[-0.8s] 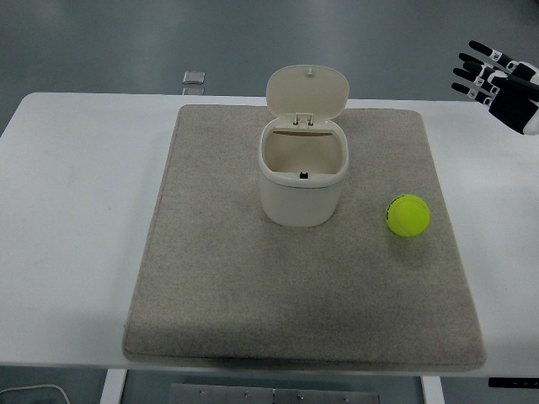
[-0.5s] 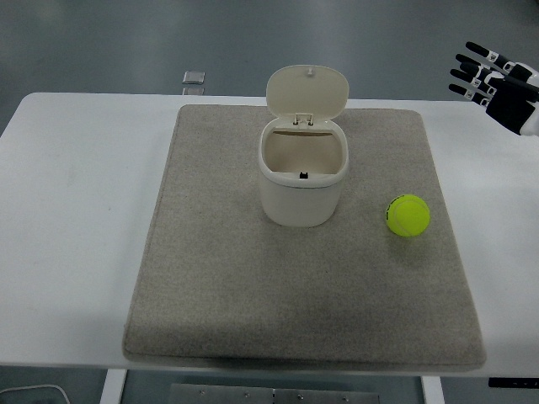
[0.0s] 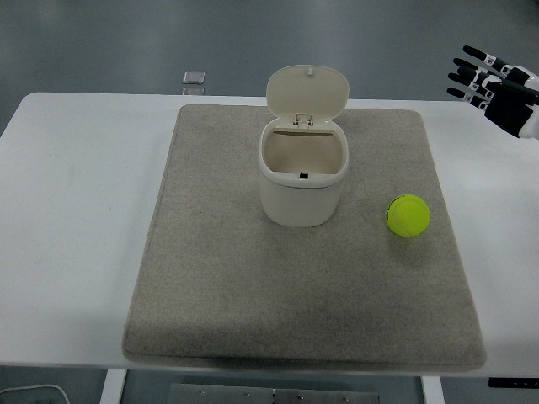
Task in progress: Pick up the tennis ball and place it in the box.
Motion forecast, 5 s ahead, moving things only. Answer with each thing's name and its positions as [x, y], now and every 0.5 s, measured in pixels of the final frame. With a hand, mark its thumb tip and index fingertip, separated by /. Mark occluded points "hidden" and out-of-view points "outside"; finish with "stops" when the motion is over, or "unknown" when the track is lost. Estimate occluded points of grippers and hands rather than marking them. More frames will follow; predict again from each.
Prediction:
yellow tennis ball: [408, 215] [408, 215] [408, 215] [408, 215] [408, 215] [408, 215] [408, 215] [408, 217] [412, 200] [396, 162] [348, 143]
black and white robot hand: [488, 86]/[464, 48] [484, 100]/[457, 57] [478, 124]/[458, 75] [459, 166]/[437, 113] [436, 216]/[402, 163] [427, 239]/[395, 187] [417, 244]/[386, 193] [417, 240]/[388, 197] [419, 222]/[392, 181] [404, 186]/[375, 142] [357, 169]/[325, 123]

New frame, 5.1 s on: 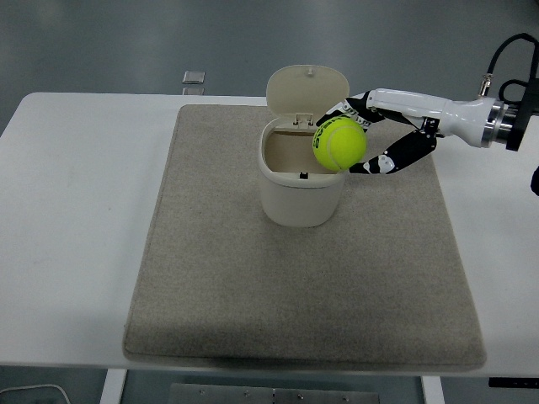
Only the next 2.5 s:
yellow tennis ball: [339, 144] [325, 140] [323, 148] [307, 165] [302, 172] [302, 172]
black and white robot hand: [349, 170]/[317, 124] [334, 165]/[305, 120] [340, 170]/[310, 121] [361, 171]/[330, 115] [387, 148]/[369, 97] [420, 122]/[402, 82]

